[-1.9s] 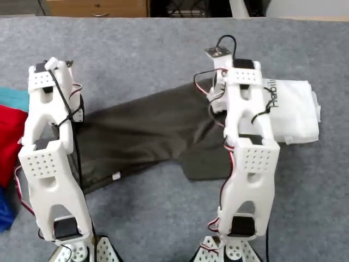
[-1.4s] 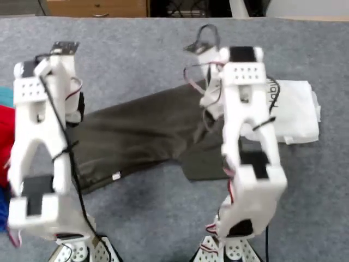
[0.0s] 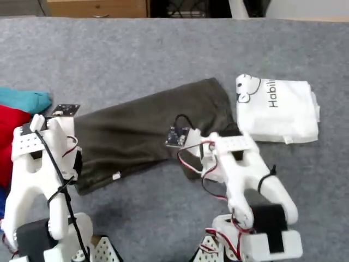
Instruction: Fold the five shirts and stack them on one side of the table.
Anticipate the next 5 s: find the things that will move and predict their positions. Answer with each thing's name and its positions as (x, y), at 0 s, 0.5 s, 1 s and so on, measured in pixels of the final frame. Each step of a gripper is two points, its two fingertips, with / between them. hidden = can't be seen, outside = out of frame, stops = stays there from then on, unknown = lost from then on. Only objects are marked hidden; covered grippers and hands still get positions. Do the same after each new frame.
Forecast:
dark olive shirt: (158, 136) (156, 134) (154, 132) (153, 131) (152, 131) (152, 131) (152, 131) (148, 131) (146, 132) stops
left gripper: (78, 171)/(69, 174) (77, 172)/(68, 175) (77, 172)/(68, 175) (77, 172)/(68, 175) (77, 172)/(68, 175) (78, 172)/(68, 175) (78, 172)/(69, 175) (78, 172)/(69, 175) (76, 169)/(65, 174) (75, 166)/(61, 173) (73, 167)/(60, 175)
right gripper: (215, 177)/(220, 175) (219, 158)/(223, 156) (212, 138)/(216, 136) (202, 121)/(207, 118) (201, 115)/(207, 112) (202, 128)/(210, 123) (196, 136)/(203, 131) (189, 124)/(196, 119) (200, 115)/(207, 110) (224, 114)/(232, 109) (236, 124)/(244, 119)

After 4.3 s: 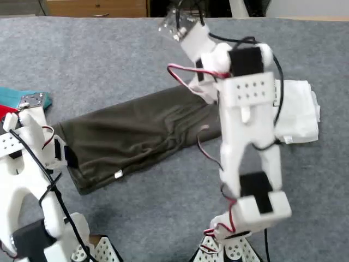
dark olive shirt: (146, 132) (146, 132) (146, 132) (146, 132) (146, 132) (146, 132) (146, 132) (125, 131) (120, 129) (134, 127) (148, 124)
left gripper: (76, 165)/(62, 172) (74, 167)/(60, 174) (71, 168)/(59, 176) (75, 159)/(57, 170) (77, 160)/(58, 171) (80, 156)/(63, 165) (78, 153)/(68, 158) (47, 141)/(43, 144) (58, 129)/(54, 132) (109, 122)/(105, 123) (159, 114)/(155, 114)
right gripper: (220, 110)/(227, 105) (232, 120)/(239, 115) (243, 130)/(251, 125) (250, 136)/(258, 130) (251, 136)/(259, 130) (252, 137)/(260, 131) (253, 139)/(261, 134) (252, 139)/(260, 133) (256, 137)/(264, 132) (263, 137)/(271, 132) (271, 137)/(279, 132)

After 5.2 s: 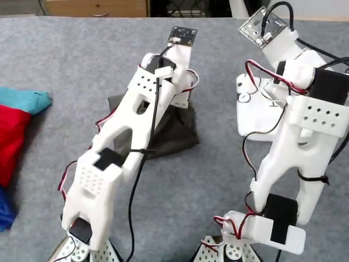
left gripper: (179, 111)/(176, 110) (136, 122)/(130, 123) (92, 132)/(84, 137) (69, 151)/(60, 157) (80, 169)/(70, 174) (92, 169)/(80, 174) (95, 170)/(84, 174) (95, 170)/(85, 174) (95, 170)/(85, 174) (95, 170)/(85, 174) (85, 178)/(75, 182)
right gripper: (274, 137)/(282, 132) (229, 128)/(237, 123) (184, 119)/(193, 114) (155, 113)/(163, 108) (153, 112)/(160, 108) (157, 115)/(162, 112) (178, 134)/(183, 130) (174, 121)/(182, 116) (181, 128)/(189, 122) (193, 141)/(201, 135) (196, 144)/(204, 139)

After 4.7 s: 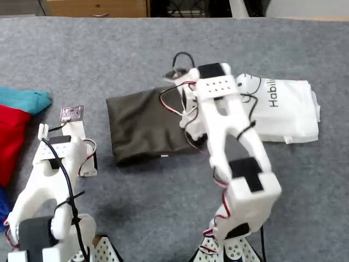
left gripper: (95, 170)/(85, 174) (77, 184)/(68, 188) (59, 198)/(51, 202) (55, 200)/(48, 205) (57, 199)/(49, 203) (66, 186)/(59, 190) (96, 150)/(88, 152) (125, 113)/(117, 113) (120, 109)/(112, 110) (114, 106)/(106, 107) (113, 107)/(106, 109)
right gripper: (197, 146)/(206, 141) (195, 143)/(203, 138) (193, 140)/(201, 135) (193, 142)/(201, 136) (193, 149)/(201, 144) (187, 150)/(195, 145) (187, 146)/(195, 141) (187, 141)/(195, 138) (188, 121)/(197, 118) (190, 100)/(200, 98) (191, 92)/(200, 90)

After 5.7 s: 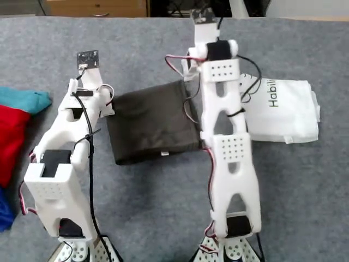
dark olive shirt: (153, 123) (153, 123) (153, 123) (153, 123) (154, 123) (155, 123) (158, 122) (172, 112) (224, 100) (263, 99) (274, 103)
left gripper: (113, 111)/(108, 114) (113, 111)/(108, 114) (113, 111)/(108, 114) (113, 111)/(108, 114) (113, 111)/(108, 114) (113, 111)/(108, 114) (108, 97)/(102, 103) (91, 76)/(84, 82) (88, 77)/(80, 83) (89, 81)/(81, 86) (84, 83)/(76, 88)
right gripper: (191, 83)/(200, 82) (191, 111)/(201, 111) (190, 138)/(203, 139) (175, 141)/(187, 146) (177, 143)/(186, 146) (184, 142)/(189, 143) (188, 136)/(192, 137) (202, 112)/(206, 112) (249, 95)/(253, 95) (298, 101)/(302, 101) (309, 109)/(314, 110)

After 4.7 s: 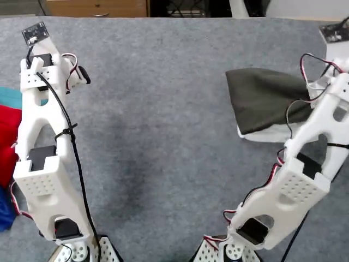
royal blue shirt: (3, 210) (3, 210) (3, 210) (3, 210) hidden hidden hidden hidden (40, 134) (83, 134) (127, 135)
red shirt: (9, 141) (9, 141) (9, 141) (9, 141) (9, 141) (10, 142) (10, 142) hidden (38, 209) (36, 205) (34, 202)
turquoise shirt: (19, 110) (19, 110) (19, 110) (19, 110) (19, 110) (19, 110) (20, 117) (22, 127) stops
left gripper: (89, 82)/(81, 87) (80, 83)/(72, 88) (71, 83)/(63, 89) outside outside outside outside outside outside outside (96, 147)/(74, 150)
right gripper: (316, 108)/(320, 109) (305, 109)/(310, 110) (294, 110)/(300, 111) (297, 100)/(309, 103) (313, 82)/(324, 83) (278, 100)/(289, 98) (263, 112)/(273, 109) (254, 119)/(264, 116) (243, 122)/(254, 118) (219, 130)/(230, 125) (195, 138)/(206, 131)

